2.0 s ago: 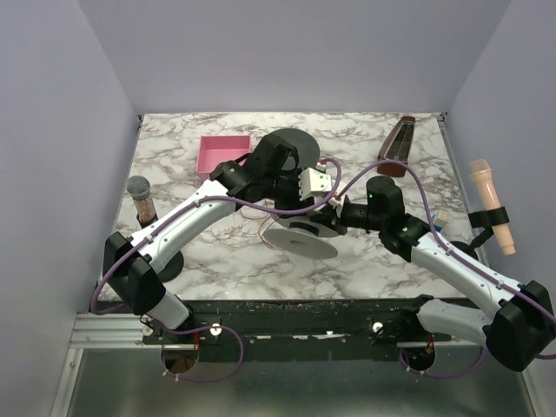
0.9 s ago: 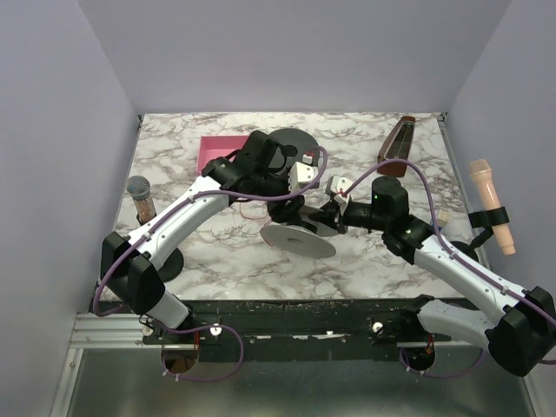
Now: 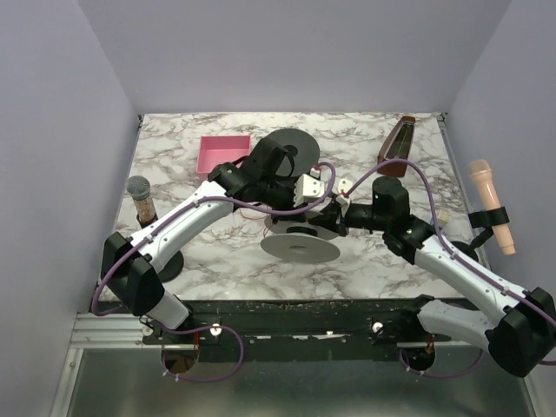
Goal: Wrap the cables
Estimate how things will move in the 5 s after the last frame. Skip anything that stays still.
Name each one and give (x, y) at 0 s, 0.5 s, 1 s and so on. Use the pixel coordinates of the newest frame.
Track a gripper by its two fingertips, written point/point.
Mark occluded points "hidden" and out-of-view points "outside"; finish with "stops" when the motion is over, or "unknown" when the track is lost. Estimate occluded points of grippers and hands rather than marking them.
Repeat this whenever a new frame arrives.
white spool: (301, 237) (299, 230) (279, 188) (267, 150) (273, 119) (278, 98) (278, 79) (282, 76) (284, 84) (287, 150) (283, 180)
thin red cable: (259, 219) (259, 219) (258, 212) (256, 199) (257, 192) (257, 185) (258, 180) (258, 179) (270, 177) (319, 167) (337, 162)
robot's left gripper: (304, 220)/(304, 220) (300, 212)/(300, 212) (275, 165)/(275, 165) (256, 133)/(256, 133) (261, 105)/(261, 105) (263, 84)/(263, 84) (261, 67)/(261, 67) (266, 65)/(266, 65) (265, 68)/(265, 68) (281, 133)/(281, 133) (278, 168)/(278, 168)
robot's right gripper: (309, 218)/(309, 217) (307, 208)/(314, 193) (319, 173)/(336, 159) (310, 180)/(324, 163) (283, 203)/(293, 182) (274, 190)/(285, 170) (264, 182)/(274, 165) (259, 175)/(264, 168) (288, 159)/(288, 159) (350, 127)/(350, 127) (354, 122)/(354, 122)

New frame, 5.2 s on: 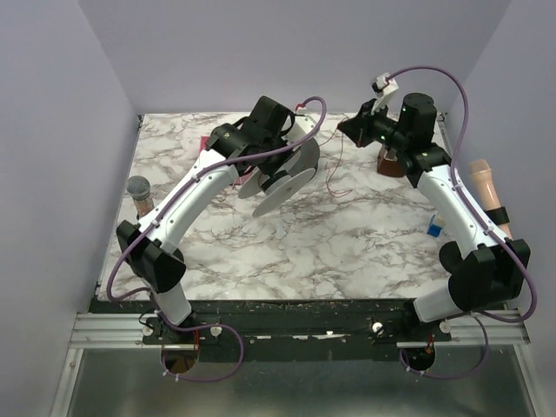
white spool: (279, 182) (283, 154) (285, 119) (290, 84) (285, 60) (278, 50) (277, 49) (277, 49) (275, 90) (268, 168) (275, 192)
thin red cable: (335, 161) (304, 193) (279, 213) (280, 197) (278, 168) (275, 160) (274, 162) (274, 162) (306, 155) (337, 137) (334, 119)
robot's left gripper: (277, 166)/(277, 166) (276, 143)/(276, 143) (277, 98)/(277, 98) (275, 69)/(275, 69) (264, 47)/(264, 47) (255, 36)/(255, 36) (252, 33)/(252, 33) (253, 33)/(253, 33) (260, 58)/(260, 58) (265, 167)/(265, 167) (275, 177)/(275, 177)
robot's right gripper: (340, 125)/(340, 125) (304, 149)/(304, 149) (268, 168)/(268, 168) (271, 178)/(271, 177) (265, 184)/(270, 178) (275, 203)/(283, 193) (277, 208)/(289, 197) (276, 214)/(280, 212) (318, 172)/(318, 172) (387, 104)/(387, 104) (352, 90)/(352, 90)

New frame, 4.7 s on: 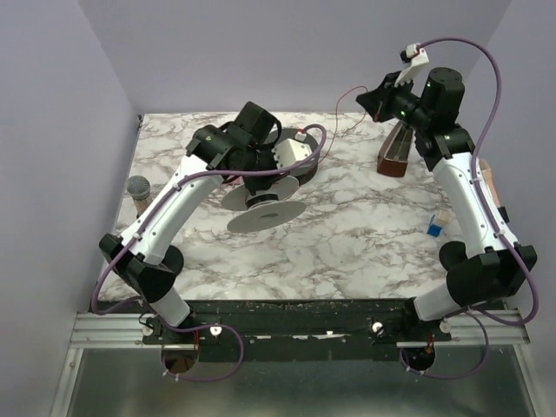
white spool: (263, 205) (285, 180) (288, 130) (272, 72) (264, 59) (264, 99) (264, 162) (280, 141) (291, 111) (292, 101) (291, 95)
thin red cable: (340, 126) (330, 113) (287, 152) (269, 148) (270, 148) (295, 152) (308, 156) (294, 155) (283, 147) (276, 139) (275, 135)
robot's left gripper: (268, 188)/(268, 188) (283, 164)/(283, 164) (280, 119)/(280, 119) (256, 53)/(256, 53) (239, 31)/(239, 31) (247, 70)/(247, 70) (261, 165)/(261, 165) (273, 132)/(273, 132) (278, 95)/(278, 95) (274, 94)/(274, 94) (274, 85)/(274, 85)
robot's right gripper: (361, 97)/(361, 97) (337, 87)/(337, 87) (289, 130)/(289, 130) (244, 199)/(244, 199) (266, 207)/(266, 207) (304, 169)/(304, 169) (317, 140)/(317, 140) (294, 151)/(294, 151) (276, 145)/(276, 145) (269, 139)/(269, 139) (266, 157)/(268, 156)

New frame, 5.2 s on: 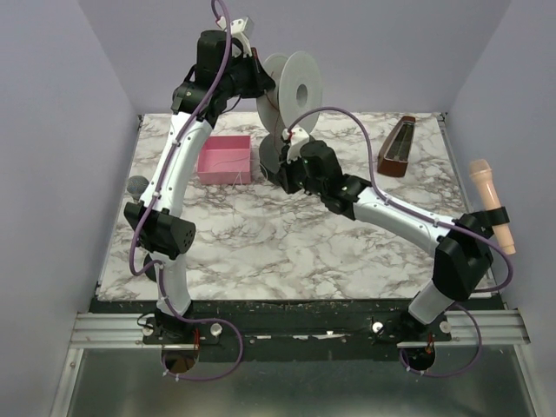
white spool: (290, 95) (294, 99) (300, 114) (295, 156) (302, 204) (313, 220) (317, 215) (322, 213) (328, 213) stops
thin red cable: (276, 135) (287, 143) (299, 149) hidden (276, 235) hidden hidden hidden hidden (359, 260) (363, 256)
robot's left gripper: (272, 82)/(272, 82) (274, 83)/(274, 83) (285, 93)/(285, 93) (284, 139)/(284, 139) (299, 185)/(299, 185) (309, 205)/(309, 205) (308, 200)/(308, 200) (308, 193)/(312, 193) (299, 187)/(306, 189) (299, 183)/(307, 186) (303, 175)/(311, 179)
robot's right gripper: (275, 174)/(277, 173) (292, 171)/(292, 171) (303, 169)/(303, 169) (317, 172)/(317, 172) (322, 202)/(322, 202) (335, 204)/(335, 204) (350, 181)/(352, 181) (355, 184)/(358, 184) (356, 196)/(367, 195) (356, 253)/(370, 257) (360, 270)/(364, 271)

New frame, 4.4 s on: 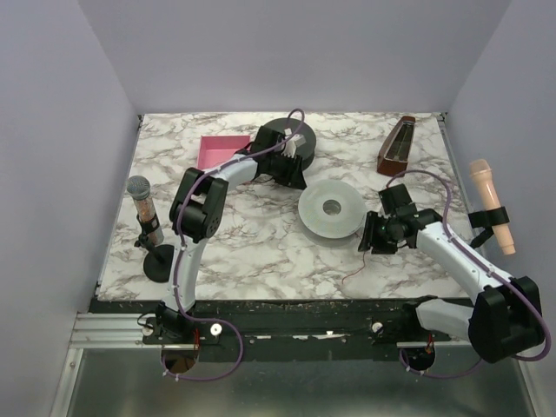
thin red cable: (358, 261) (362, 257) (366, 253) (370, 209) (362, 189) (357, 189) (353, 189) (354, 187) (365, 201) (376, 222) (376, 222)
robot's left gripper: (299, 185)/(306, 187) (302, 177)/(310, 180) (307, 179)/(314, 184) (307, 189)/(314, 196) (306, 192)/(312, 200) (308, 192)/(313, 199) (307, 191)/(313, 198) (306, 186)/(312, 193) stops
robot's right gripper: (358, 249)/(372, 252) (357, 269)/(368, 273) (371, 250)/(371, 250) (378, 203)/(378, 203) (368, 197)/(368, 197) (355, 198)/(355, 198) (348, 196)/(354, 197) (351, 182)/(361, 184) (358, 179)/(368, 181) (370, 201)/(381, 203) (376, 231)/(389, 234)

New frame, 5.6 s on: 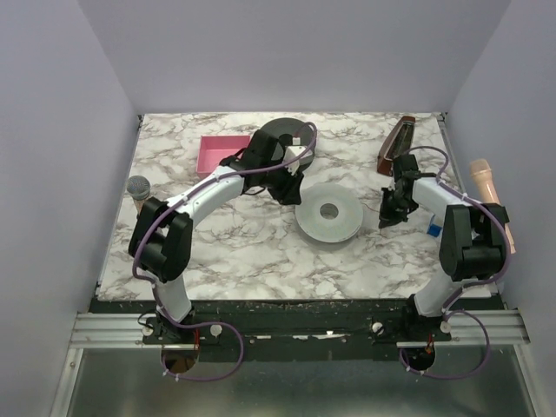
white spool: (328, 215) (328, 215) (328, 215) (328, 215) (328, 215) (329, 214) (330, 209) (330, 202) (326, 195) stops
thin red cable: (374, 212) (354, 187) (322, 185) (303, 214) (300, 237) (317, 254) (332, 255) hidden hidden hidden hidden
robot's left gripper: (295, 195)/(301, 203) (290, 201)/(297, 209) (288, 199)/(295, 206) (276, 188)/(284, 195) (275, 192)/(284, 198) (281, 195)/(290, 202) (283, 197)/(292, 203) (284, 195)/(292, 203) stops
robot's right gripper: (381, 226)/(381, 226) (366, 179)/(366, 179) (325, 179)/(325, 179) (296, 215)/(296, 215) (293, 239)/(293, 239) (314, 258)/(314, 258) (335, 246)/(335, 246) (346, 237)/(346, 237) (354, 228)/(357, 226) (354, 221)/(363, 214) (339, 216)/(352, 208)

